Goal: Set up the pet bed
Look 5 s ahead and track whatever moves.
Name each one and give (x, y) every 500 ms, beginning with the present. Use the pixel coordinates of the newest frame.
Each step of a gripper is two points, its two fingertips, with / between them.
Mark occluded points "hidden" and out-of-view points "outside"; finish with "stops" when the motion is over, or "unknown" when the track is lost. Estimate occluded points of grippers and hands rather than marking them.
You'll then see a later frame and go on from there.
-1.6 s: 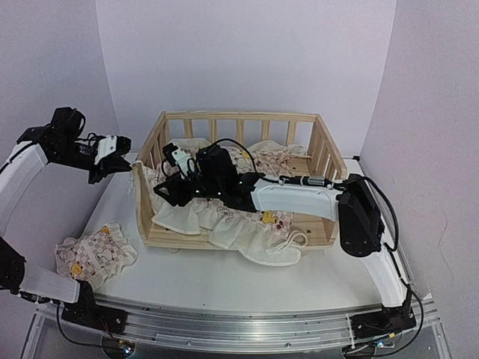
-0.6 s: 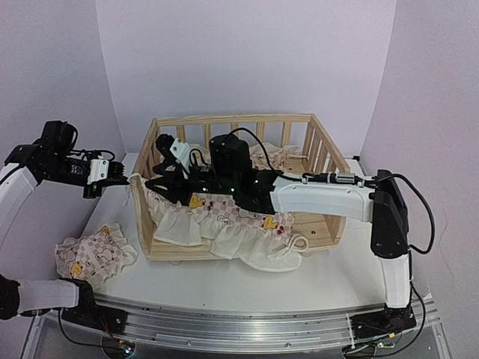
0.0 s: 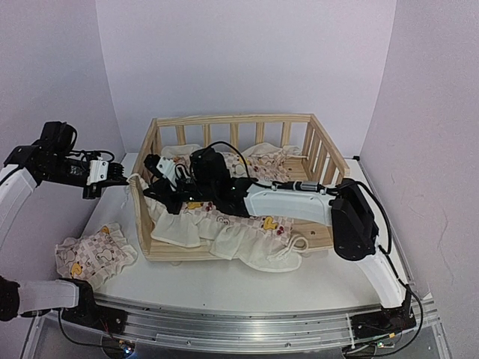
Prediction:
wooden pet bed frame: (239, 187) (239, 191) (239, 194) (239, 195) (239, 195) (239, 195) (239, 195) (239, 195) (239, 195) (239, 195) (226, 194)
duck-print ruffled mattress with ties: (222, 203) (224, 207) (226, 211) (227, 212) (227, 212) (227, 212) (227, 212) (227, 212) (227, 212) (227, 212) (211, 204)
robot's left gripper: (128, 182)/(128, 182) (126, 193)/(126, 193) (127, 195)/(127, 195) (127, 196)/(127, 196) (127, 201)/(127, 201) (131, 211)/(131, 211) (127, 205)/(126, 226) (112, 142)/(118, 164) (200, 105)/(201, 119) (267, 205)/(266, 228) (253, 213)/(252, 221)
robot's right gripper: (146, 194)/(146, 193) (150, 204)/(150, 203) (158, 216)/(164, 199) (135, 194)/(138, 182) (137, 204)/(137, 204) (142, 228)/(143, 226) (169, 199)/(176, 188) (282, 137)/(305, 133) (375, 148)/(395, 153) (348, 210)/(362, 219) (328, 223)/(340, 232)

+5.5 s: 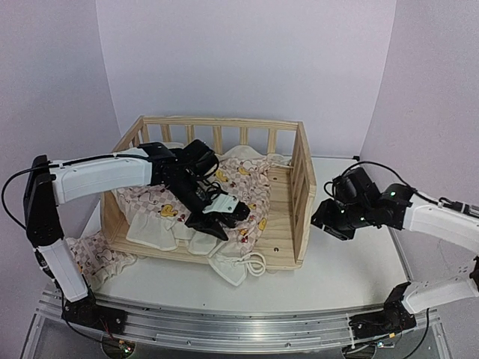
duck-print ruffled mattress with ties: (198, 203) (198, 203) (198, 203) (198, 203) (198, 203) (198, 203) (200, 200) (202, 198) (205, 197) stops
robot's left gripper: (233, 228)/(227, 239) (231, 231)/(223, 250) (200, 192)/(205, 209) (199, 195)/(205, 208) (198, 191)/(204, 204) (197, 190)/(204, 204) (219, 170)/(225, 185) (274, 179)/(278, 194) (289, 189)/(289, 190) (294, 194)/(294, 194) (304, 195)/(304, 196)
robot's right gripper: (311, 221)/(325, 229) (331, 137)/(342, 138) (234, 224)/(241, 215) (250, 255)/(254, 246) (254, 255)/(257, 248) (257, 247)/(257, 246) (290, 168)/(291, 168) (294, 168)/(294, 168) (303, 169)/(304, 169) (318, 156)/(329, 159) (322, 189)/(328, 193)

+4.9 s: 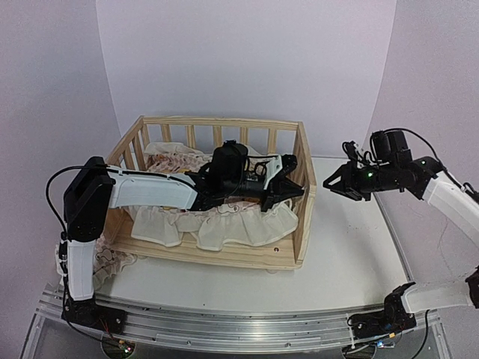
robot's left gripper: (302, 192)/(302, 193) (308, 198)/(308, 198) (308, 199)/(308, 200) (303, 192)/(304, 200) (285, 192)/(287, 207) (275, 212)/(280, 224) (274, 231)/(277, 244) (274, 245)/(269, 263) (284, 242)/(277, 256) (280, 229)/(276, 242) (283, 230)/(283, 230)
robot's right gripper: (325, 184)/(332, 188) (317, 201)/(322, 202) (309, 200)/(315, 197) (315, 193)/(316, 193) (324, 192)/(324, 192) (320, 193)/(320, 193) (319, 195)/(319, 195) (320, 194)/(320, 194) stops

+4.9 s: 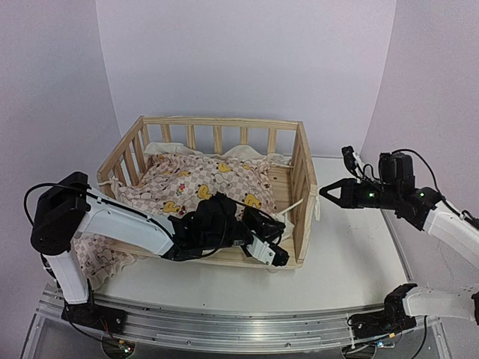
robot's left gripper: (283, 227)/(282, 231) (284, 230)/(281, 235) (291, 220)/(284, 227) (286, 222)/(286, 222) (288, 210)/(288, 211) (274, 181)/(274, 181) (292, 232)/(287, 255) (296, 223)/(295, 242) (291, 226)/(290, 242) (289, 234)/(292, 248) (294, 251)/(294, 265)

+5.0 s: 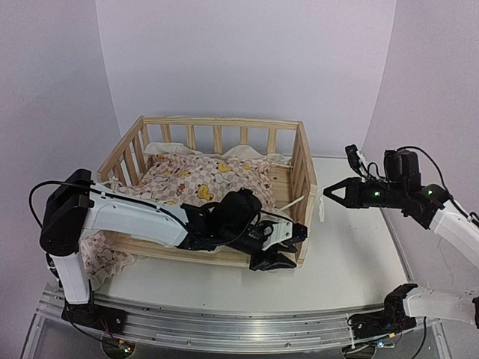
duck-print ruffled mattress with ties: (205, 198) (207, 198) (208, 198) (208, 198) (204, 198) (205, 198) (206, 197) (206, 197) (207, 195) (209, 188) (204, 182)
robot's left gripper: (294, 251)/(294, 265) (292, 239)/(293, 253) (295, 246)/(295, 249) (290, 241)/(290, 241) (264, 243)/(264, 243) (283, 232)/(279, 246) (297, 233)/(293, 247) (290, 233)/(287, 247) (287, 238)/(286, 239) (292, 215)/(292, 216) (289, 176)/(289, 177)
robot's right gripper: (326, 192)/(326, 192) (326, 192)/(326, 192) (326, 193)/(326, 193) (327, 192)/(327, 192) (327, 192)/(327, 192) (326, 192)/(326, 192) (326, 192)/(326, 192) (326, 194)/(326, 194) (327, 193)/(327, 193) (332, 199)/(332, 199) (327, 186)/(327, 186)

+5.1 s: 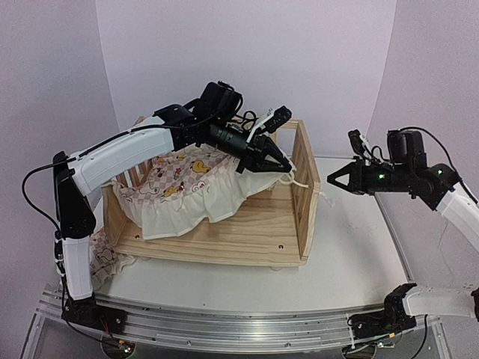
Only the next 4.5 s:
wooden pet bed frame: (215, 191) (215, 191) (215, 191) (215, 191) (215, 191) (214, 192) (219, 195) (247, 206) (262, 208) (261, 208)
duck-print ruffled mattress with ties: (202, 180) (204, 177) (199, 193) (199, 206) (200, 207) (199, 207) (204, 209) (231, 214) (242, 214) (241, 214)
robot's left gripper: (289, 167)/(289, 168) (298, 153)/(298, 154) (283, 191)/(283, 192) (278, 172)/(276, 197) (134, 100)/(155, 113) (126, 131)/(142, 137) (134, 135)/(138, 136) (203, 116)/(206, 119) (229, 102)/(238, 117) (185, 82)/(194, 102)
robot's right gripper: (329, 179)/(329, 179) (334, 160)/(334, 160) (321, 168)/(323, 169) (311, 130)/(329, 136) (295, 124)/(312, 131) (297, 137)/(313, 144) (310, 127)/(327, 134) (314, 126)/(330, 130) (323, 151)/(341, 153) (320, 165)/(327, 165)

